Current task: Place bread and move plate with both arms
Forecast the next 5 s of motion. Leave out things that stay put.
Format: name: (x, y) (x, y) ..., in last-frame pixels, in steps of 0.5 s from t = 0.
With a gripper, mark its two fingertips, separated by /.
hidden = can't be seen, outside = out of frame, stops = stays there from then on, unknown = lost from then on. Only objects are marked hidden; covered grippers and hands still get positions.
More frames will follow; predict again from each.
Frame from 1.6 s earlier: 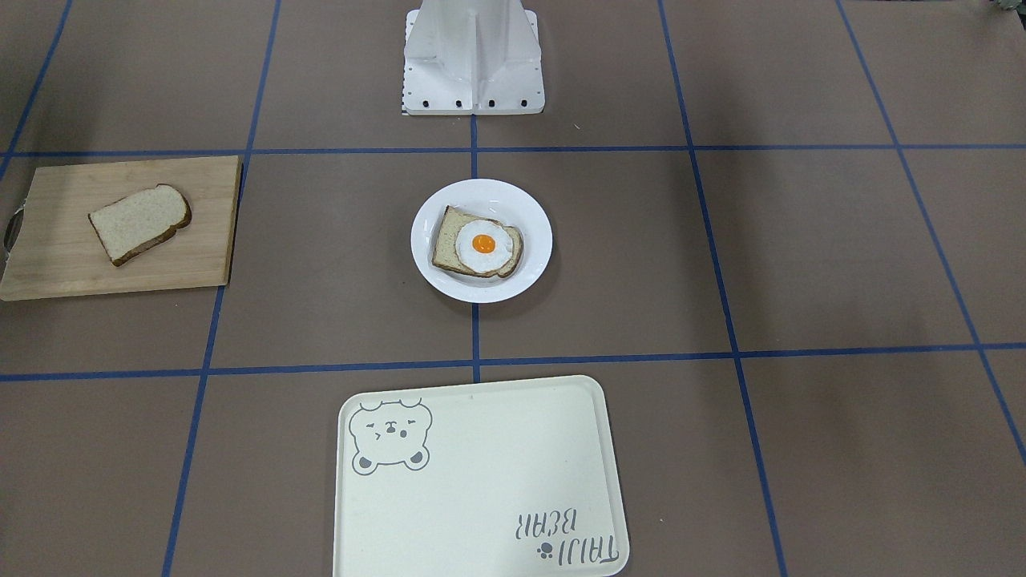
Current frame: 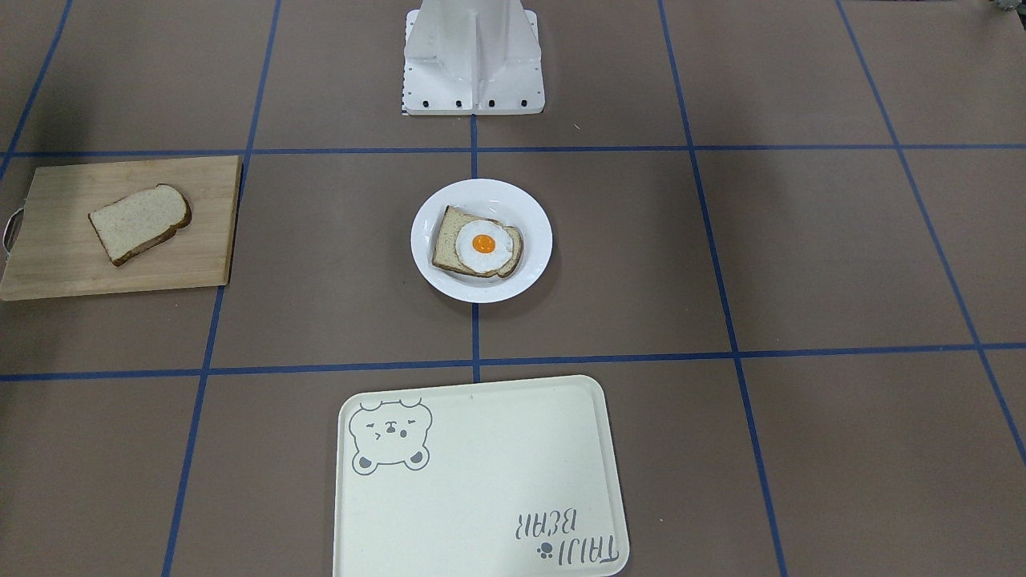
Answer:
robot's right gripper: outside (26, 212)/outside (77, 212)/(24, 237) (100, 222)/(57, 242) (114, 223)/(83, 238) (120, 223)/(94, 236) (113, 229)/(106, 232) (106, 230)/(98, 233) (103, 229)/(98, 231) (97, 223)/(93, 225) (90, 219)/(87, 220)

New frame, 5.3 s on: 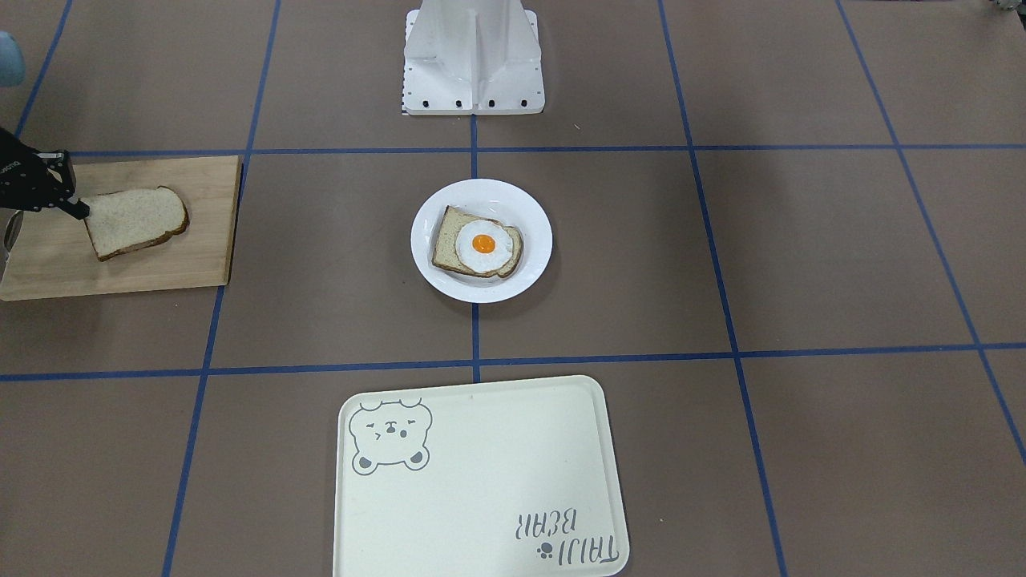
plain bread slice: (133, 221) (158, 223) (184, 225) (296, 245) (405, 264) (455, 244) (488, 231) stops
robot's left gripper: outside outside outside outside outside outside outside outside outside outside (939, 239)/(875, 213)
robot's right gripper: (90, 216)/(87, 218) (104, 207)/(102, 208) (137, 207)/(136, 208) (218, 227)/(216, 228) (368, 238)/(366, 239) (460, 212)/(459, 213) (462, 204)/(460, 204) (460, 203)/(442, 210) (419, 232)/(370, 245) (287, 290)/(223, 299) (87, 290)/(13, 304)

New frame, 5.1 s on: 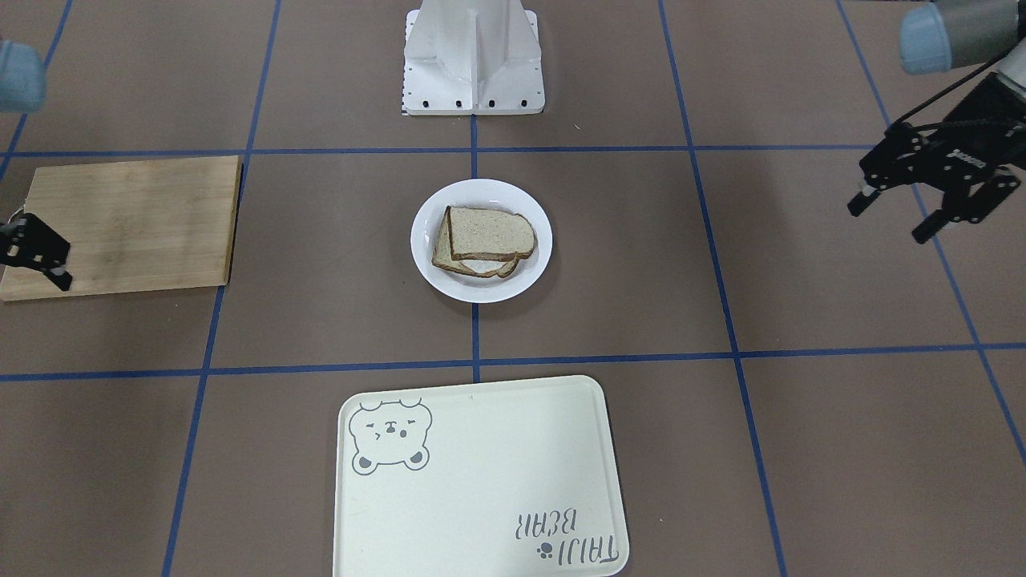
plain bread slice: (489, 234) (489, 234) (489, 234) (489, 234) (489, 234) (480, 232) (471, 231) (456, 219) (444, 259) (455, 356) (471, 461)
white round plate: (481, 240) (481, 240) (481, 240) (481, 240) (481, 240) (473, 240) (465, 240) (452, 230) (442, 270) (456, 365) (475, 467)
bread slice with fried egg: (476, 244) (476, 244) (476, 244) (476, 244) (476, 244) (469, 244) (462, 245) (448, 235) (439, 276) (452, 373) (470, 476)
robot's left gripper: (897, 235)/(838, 210) (761, 202)/(722, 180) (653, 210)/(621, 192) (575, 214)/(548, 202) (544, 210)/(525, 203) (522, 215)/(512, 212) (511, 208)/(505, 207) (496, 190)/(495, 190) (489, 214)/(488, 214) (482, 332)/(481, 332) (507, 415)/(506, 416)
robot's right gripper: (40, 282)/outside outside outside stops

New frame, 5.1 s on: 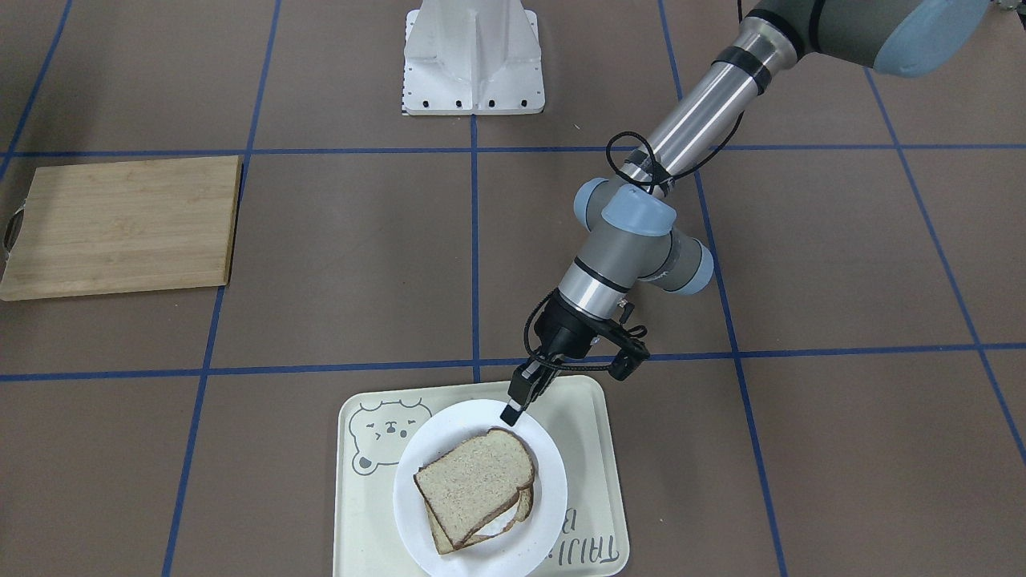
robot's left gripper: (511, 420)/(510, 421) (509, 404)/(499, 408) (566, 348)/(528, 350) (766, 319)/(714, 308) (1012, 303)/(935, 284) outside outside outside stops

